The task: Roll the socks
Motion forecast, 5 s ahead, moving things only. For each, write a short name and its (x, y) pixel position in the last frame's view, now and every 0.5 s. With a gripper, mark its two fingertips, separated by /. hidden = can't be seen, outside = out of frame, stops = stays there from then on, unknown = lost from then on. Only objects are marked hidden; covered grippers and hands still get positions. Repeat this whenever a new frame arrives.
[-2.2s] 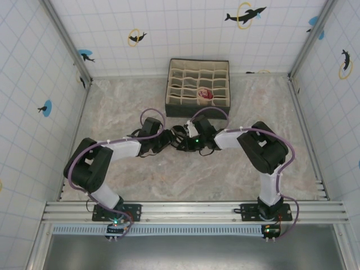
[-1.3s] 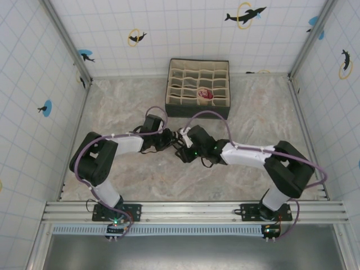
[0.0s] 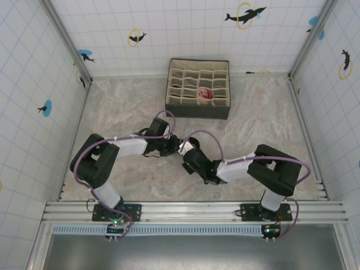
black and white patterned socks: (188, 145) (185, 144) (187, 143) (189, 142) (190, 141) (192, 142) (193, 143) (192, 145) (190, 146) (190, 145) (195, 144)
robot's left gripper: (182, 150)/(183, 149) (173, 152)/(184, 146) (169, 147)/(179, 141) (172, 148)/(181, 142) (180, 144)/(187, 138) (187, 140)/(188, 140) (187, 142)/(189, 141) (187, 145)/(188, 144) (186, 144)/(187, 143) (180, 144)/(188, 139) (166, 118)/(176, 113)
robot's right gripper: (186, 154)/(187, 153) (185, 151)/(186, 150) (188, 149)/(189, 149) (189, 148)/(190, 148) (190, 148)/(191, 148) (191, 147)/(194, 149) (192, 144)/(204, 145) (187, 146)/(199, 146) (188, 146)/(194, 146) (192, 145)/(193, 145) (198, 144)/(199, 144)

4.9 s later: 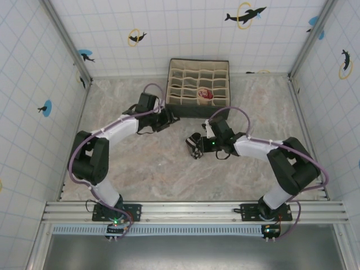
black and white patterned socks: (194, 146) (201, 139) (204, 136) (199, 125) (188, 116) (181, 113) (179, 113) (178, 115) stops
fabric divider box: (198, 89) (198, 89) (198, 89) (193, 102) (190, 112) stops
red and beige rolled socks: (205, 94) (205, 94) (205, 94) hidden hidden hidden hidden hidden hidden (195, 121) (195, 120)
robot's left gripper: (170, 125)/(179, 119) (163, 103)/(172, 99) (167, 104)/(167, 104) (160, 117)/(160, 117) (154, 131)/(155, 131) (149, 136)/(160, 131) (160, 119)/(172, 112) (168, 112)/(179, 105) (172, 115)/(182, 106) (173, 114)/(184, 105) (172, 115)/(182, 109)
robot's right gripper: (197, 146)/(197, 146) (205, 139)/(205, 139) (208, 137)/(209, 137) (203, 126)/(204, 126) (193, 119)/(193, 119) (183, 113)/(184, 113) (183, 116)/(184, 115) (182, 118)/(183, 117) (181, 118)/(182, 117) (179, 117)/(180, 116) (178, 116)/(179, 115)

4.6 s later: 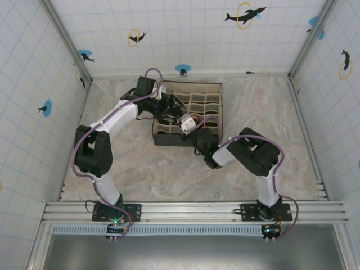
black and white patterned socks: (176, 114) (176, 114) (176, 114) (177, 112) (181, 107) (182, 113) (181, 113) (180, 113) (179, 116) (177, 119) (178, 122)
robot's left gripper: (173, 114)/(183, 106) (172, 115)/(181, 109) (174, 113)/(179, 110) (177, 111)/(181, 108) (178, 105)/(182, 102) (180, 111)/(185, 109) (177, 116)/(181, 114) (176, 115)/(180, 113) (177, 113)/(181, 111) (174, 119)/(178, 118) (175, 121)/(179, 120)
robot's right gripper: (178, 117)/(179, 116) (179, 115)/(179, 115) (179, 115)/(179, 115) (174, 120)/(185, 111) (183, 126)/(199, 114) (197, 135)/(214, 125) (199, 139)/(216, 129) (196, 145)/(213, 134) stops

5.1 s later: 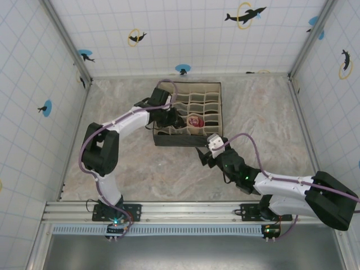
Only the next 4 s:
black and white patterned socks: (178, 122) (178, 121) (179, 116) (179, 111) stops
fabric divider box: (188, 114) (188, 114) (188, 110) (188, 106) stops
red and beige rolled socks: (195, 121) (195, 121) (195, 116) (196, 112) stops
robot's left gripper: (176, 122)/(180, 121) (173, 121)/(183, 119) (173, 111)/(186, 109) (158, 107)/(173, 103) (127, 119)/(145, 116) (108, 147)/(127, 143) (108, 142)/(126, 139) stops
robot's right gripper: (197, 147)/(213, 136) (190, 153)/(205, 142) (176, 144)/(193, 135) (177, 133)/(194, 128) (193, 131)/(212, 124) (242, 142)/(263, 143) (250, 131)/(271, 134) (256, 133)/(276, 138) (256, 135)/(276, 140)

